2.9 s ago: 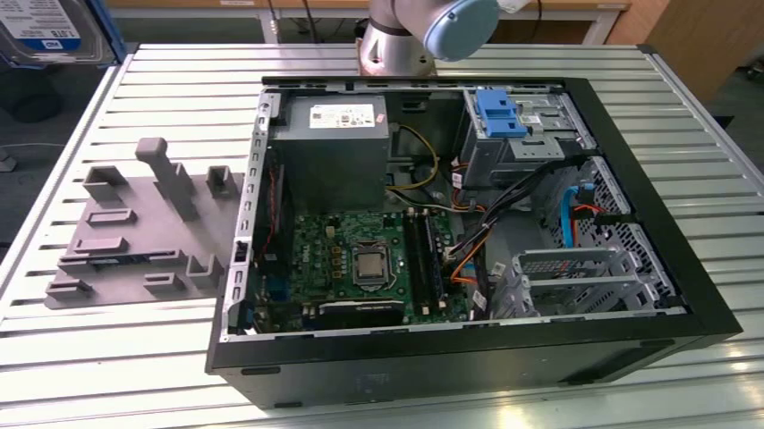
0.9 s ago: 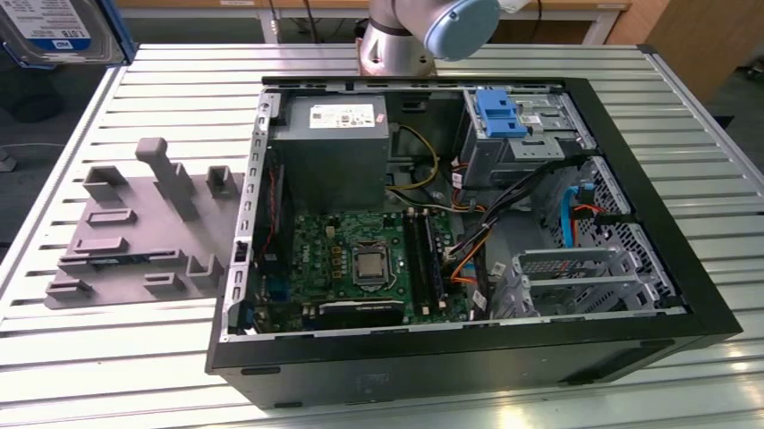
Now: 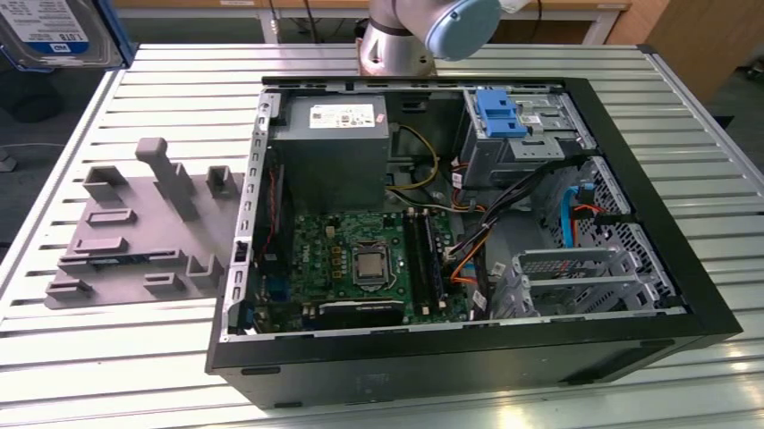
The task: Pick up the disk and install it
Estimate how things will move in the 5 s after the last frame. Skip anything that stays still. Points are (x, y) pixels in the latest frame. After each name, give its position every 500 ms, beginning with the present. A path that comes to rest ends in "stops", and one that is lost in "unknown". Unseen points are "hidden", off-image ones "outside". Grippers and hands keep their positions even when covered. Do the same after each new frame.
hard disk in blue caddy: (57, 30) (60, 30) (66, 30) (70, 30) (75, 30) stops

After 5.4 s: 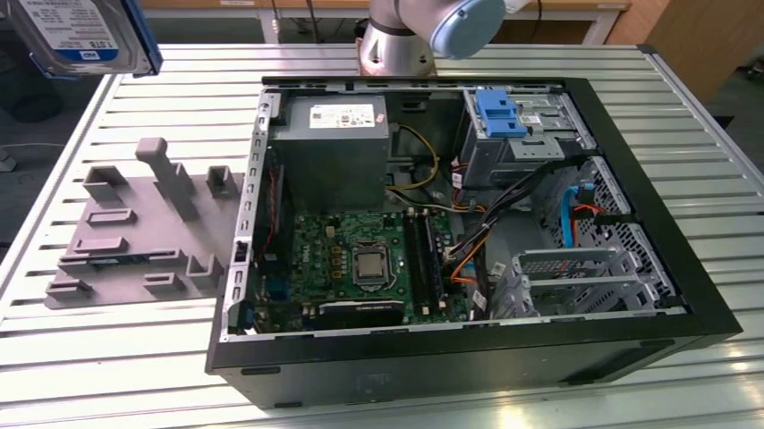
hard disk in blue caddy: (81, 33) (88, 33) (94, 33) (100, 33) (105, 33) (101, 36) (94, 39) (88, 43) (81, 46) stops

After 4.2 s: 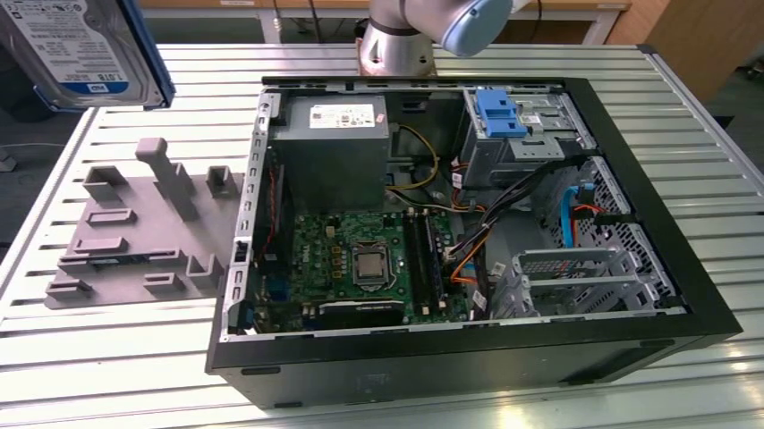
hard disk in blue caddy: (79, 48) (80, 48) (81, 49) (82, 49) (84, 50) (92, 50) (102, 50) (114, 50) (127, 50) (140, 50) (153, 50)

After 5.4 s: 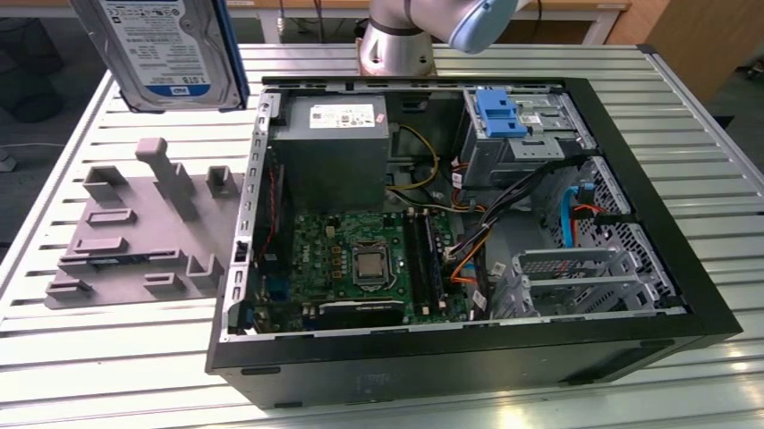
hard disk in blue caddy: (164, 49) (174, 49) (181, 49) (183, 49) (183, 49) (192, 49) (208, 49) (223, 49) (227, 49) (231, 49) (234, 49)

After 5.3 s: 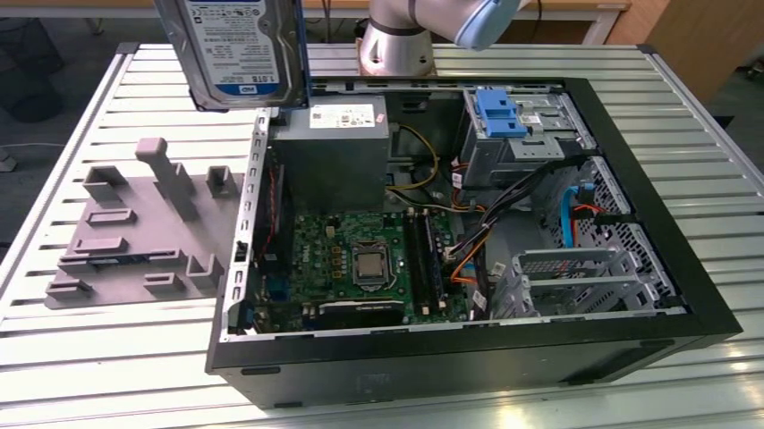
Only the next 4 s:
hard disk in blue caddy: (236, 49) (239, 49) (246, 49) (260, 48) (281, 48) (303, 48) (326, 48) (336, 48) (341, 48)

